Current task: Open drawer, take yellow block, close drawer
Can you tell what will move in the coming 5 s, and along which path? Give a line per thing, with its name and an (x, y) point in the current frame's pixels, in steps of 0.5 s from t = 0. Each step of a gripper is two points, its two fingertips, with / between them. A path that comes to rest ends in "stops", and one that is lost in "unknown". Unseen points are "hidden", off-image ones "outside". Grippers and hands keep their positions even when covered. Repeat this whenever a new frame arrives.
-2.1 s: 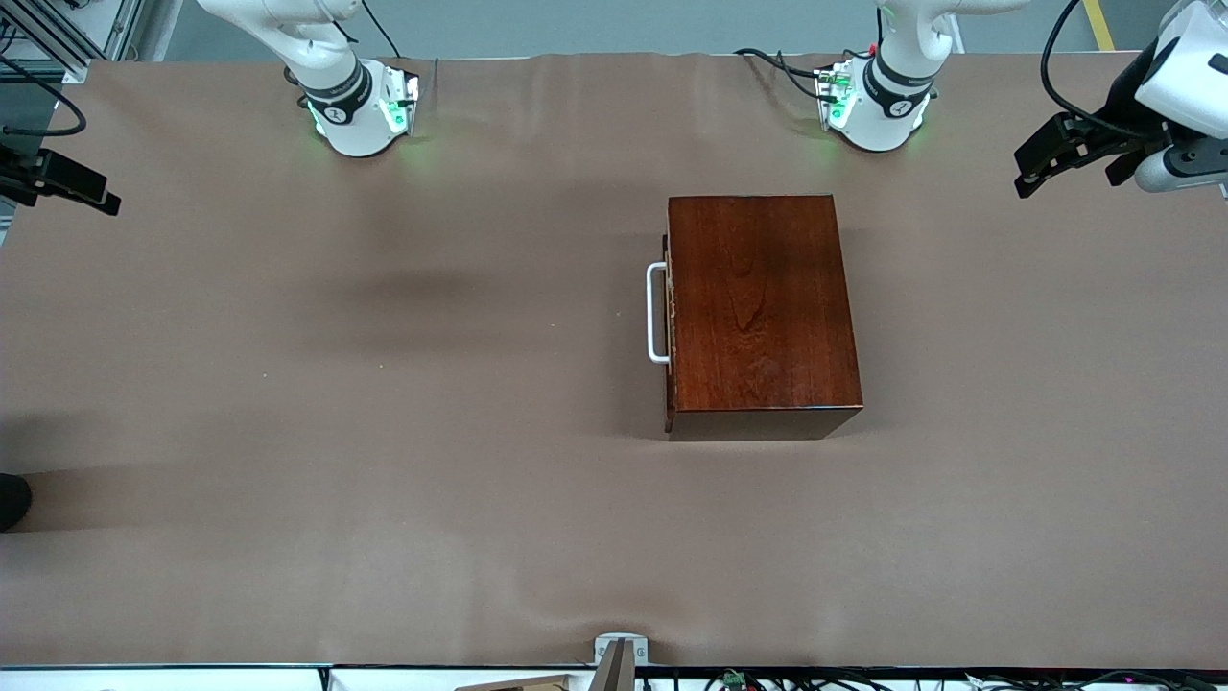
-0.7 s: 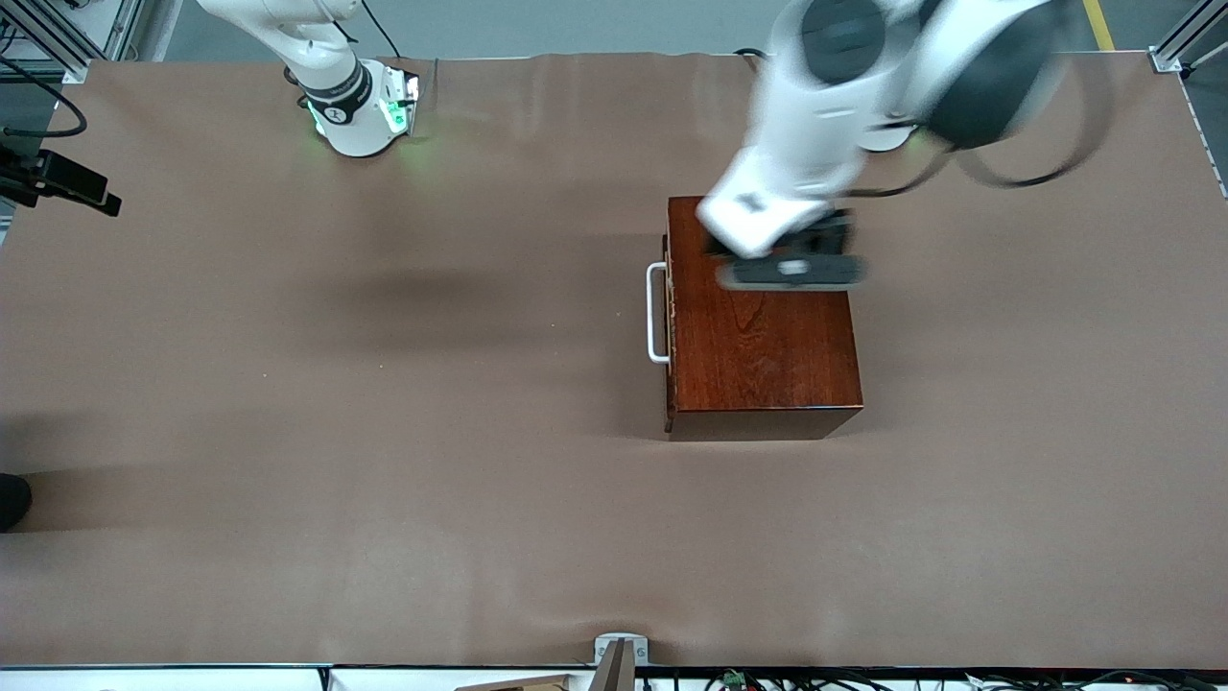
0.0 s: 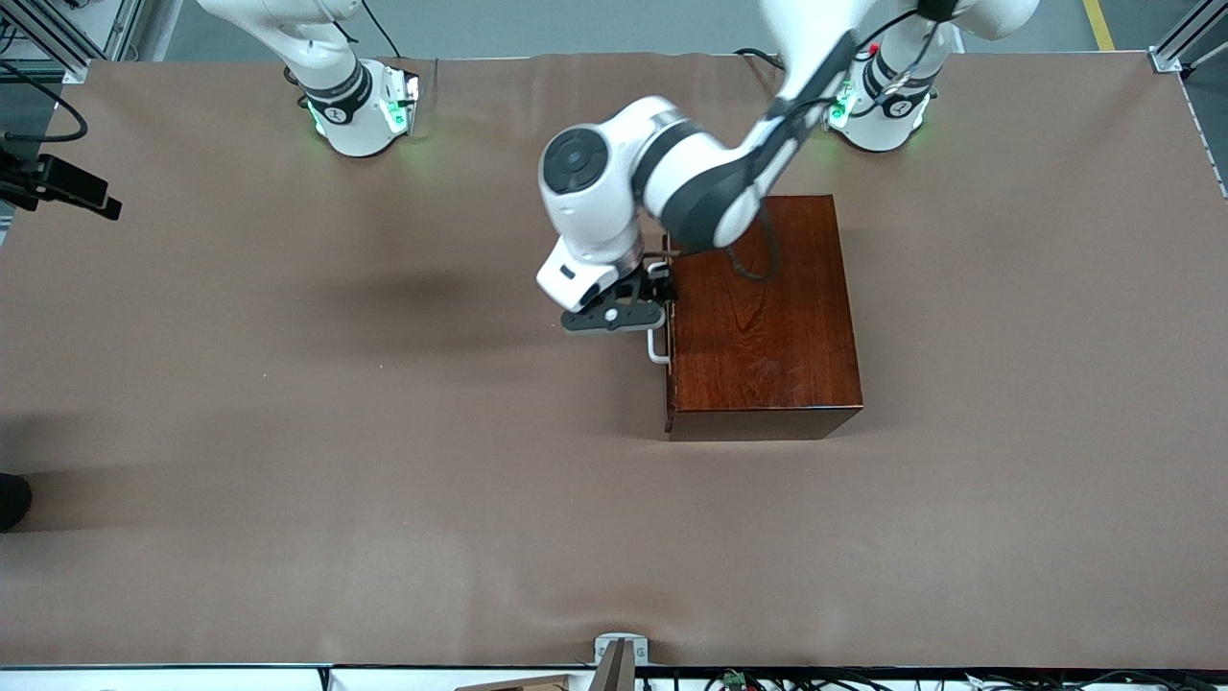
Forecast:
yellow block: hidden hidden hidden hidden (665, 297) (621, 296) stops
wooden drawer with white handle: (743, 317) (743, 317) (743, 317) (736, 317) (709, 317) (665, 317) stops
robot's left gripper: (599, 312)/(657, 307) (596, 324)/(649, 316) (609, 325)/(659, 317) (596, 342)/(647, 330) (544, 345)/(596, 330) (515, 347)/(568, 333) (515, 347)/(567, 331) (514, 345)/(567, 325) (540, 327)/(599, 302) (702, 314)/(770, 283) (914, 274)/(1000, 254)
robot's right gripper: (39, 203)/(116, 212) (39, 211)/(115, 220) (42, 217)/(117, 226) (42, 214)/(117, 224) (47, 216)/(121, 226) (51, 218)/(125, 228) (53, 217)/(127, 226) (77, 216)/(149, 230) (171, 204)/(233, 236) (277, 206)/(322, 257) (373, 211)/(401, 272)

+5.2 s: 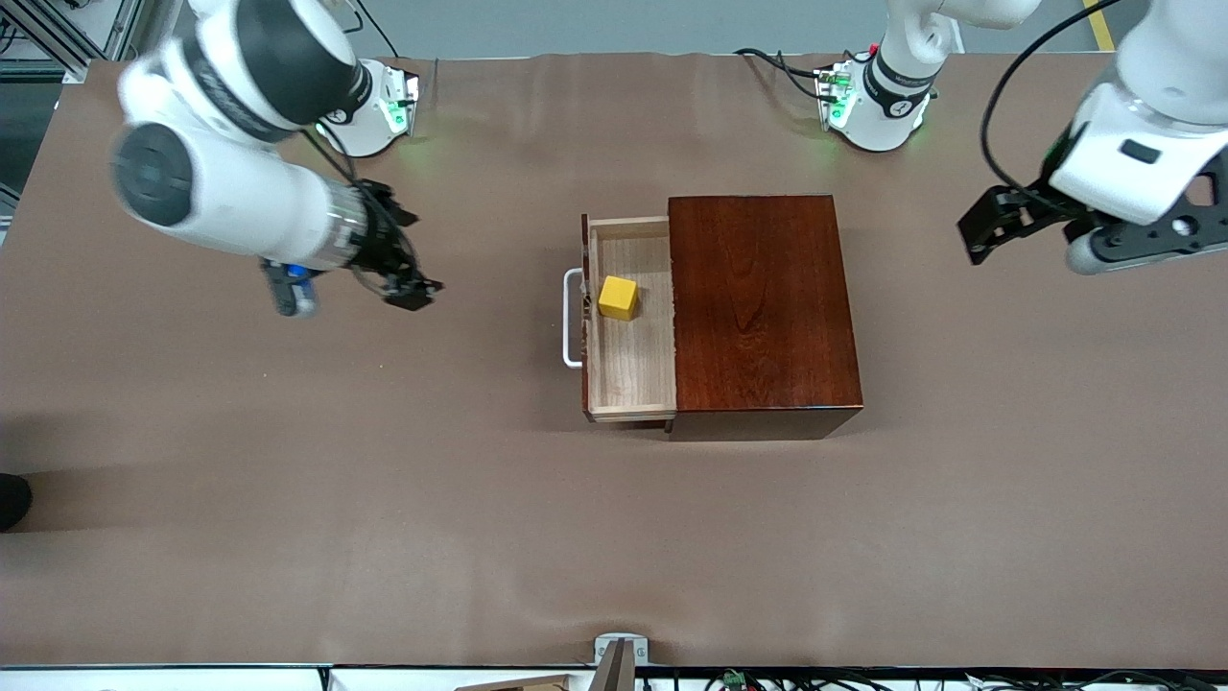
yellow block: (618, 298) (618, 298) (618, 298) (618, 298) (618, 299) (619, 304) (601, 301) (526, 289) (422, 307) (322, 326) (267, 341)
robot's left gripper: (976, 258)/(1065, 241) (1051, 234)/(1140, 221) (1047, 217)/(1135, 206) (1036, 217)/(1124, 208) (1018, 214)/(1106, 207) (1008, 214)/(1095, 206) (1006, 214)/(1093, 206) (969, 230)/(1052, 216) (810, 260)/(885, 245) (660, 286)/(730, 271) (561, 322)/(618, 297)
robot's right gripper: (414, 223)/(437, 285) (530, 236)/(544, 297) (592, 240)/(605, 297) (599, 255)/(612, 308) (606, 270)/(616, 320) (609, 283)/(615, 315) (588, 282)/(589, 319) (510, 259)/(520, 297) (404, 294)/(420, 330) (291, 316)/(315, 343) (235, 337)/(264, 354)

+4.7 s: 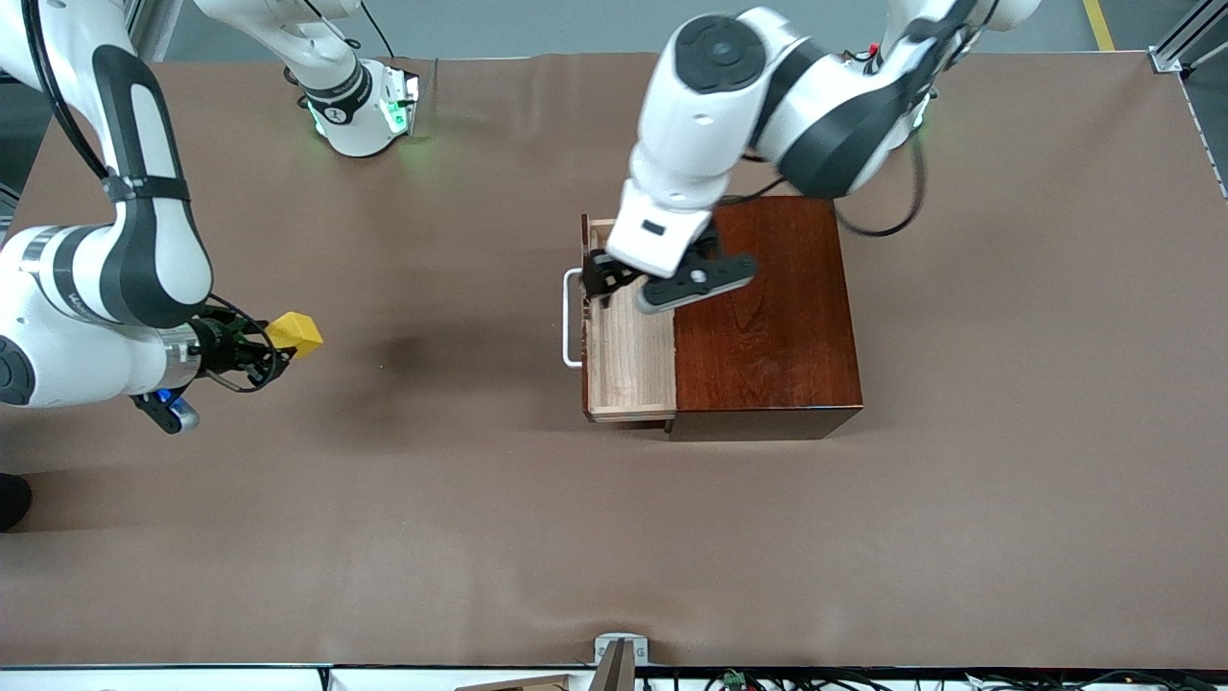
yellow block: (294, 334) (261, 352) (263, 373) (274, 380) stops
wooden drawer with white handle: (664, 317) (664, 317) (664, 317) (670, 317) (684, 317) (698, 317) (715, 317) (733, 317) (746, 317) stops
robot's left gripper: (605, 302)/(668, 283) (524, 338)/(575, 309) (490, 358)/(533, 326) (502, 367)/(534, 331) (531, 373)/(556, 333) (560, 370)/(584, 327) (615, 371)/(633, 323) (630, 371)/(645, 321) (620, 366)/(645, 317) (707, 330)/(759, 283) (874, 319)/(955, 298)
robot's right gripper: (265, 326)/(290, 350) (209, 350)/(238, 360) (232, 378)/(261, 381) (241, 385)/(276, 386) (217, 393)/(267, 395) (167, 379)/(223, 381) (121, 336)/(181, 338) (73, 281)/(139, 282) (41, 241)/(111, 244) (47, 220)/(119, 221) (41, 220)/(113, 222)

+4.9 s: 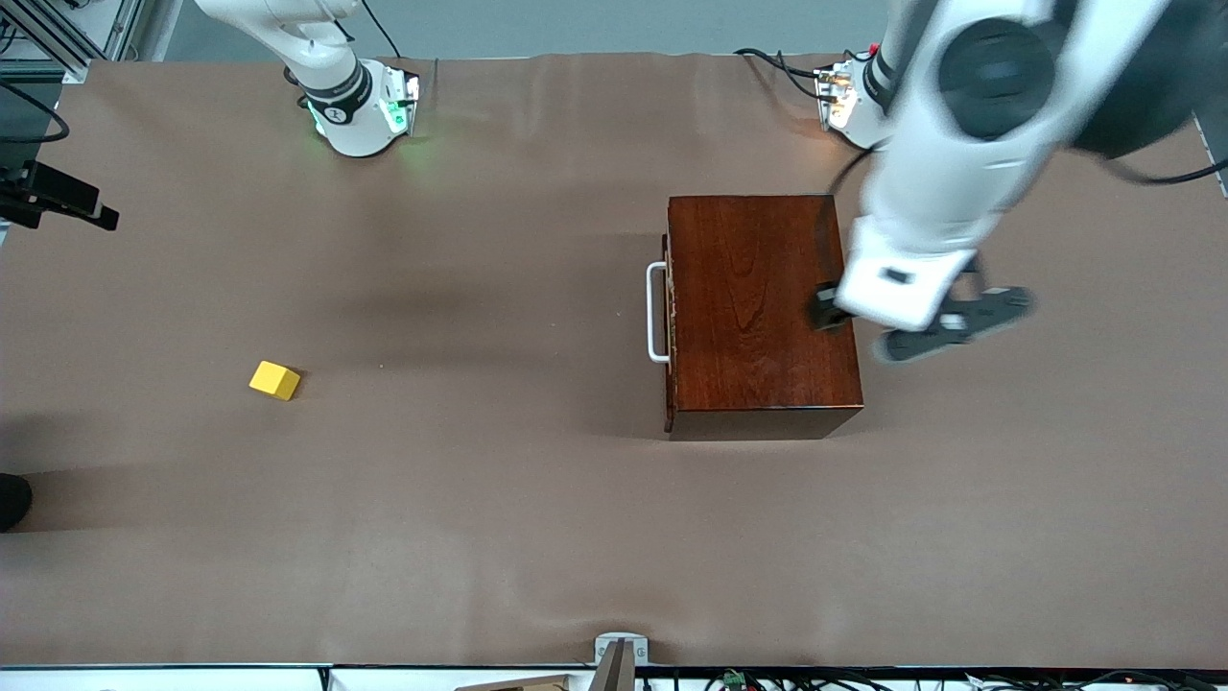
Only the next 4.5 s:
robot's left gripper: (829, 328)/(904, 300) (1011, 280)/(1103, 274) (1041, 228)/(1130, 223) (1060, 204)/(1149, 198) (1066, 199)/(1154, 193) (1129, 188)/(1220, 175) (1111, 168)/(1202, 156) (1111, 154)/(1204, 143) (1068, 162)/(1156, 157) (1072, 159)/(1162, 155)

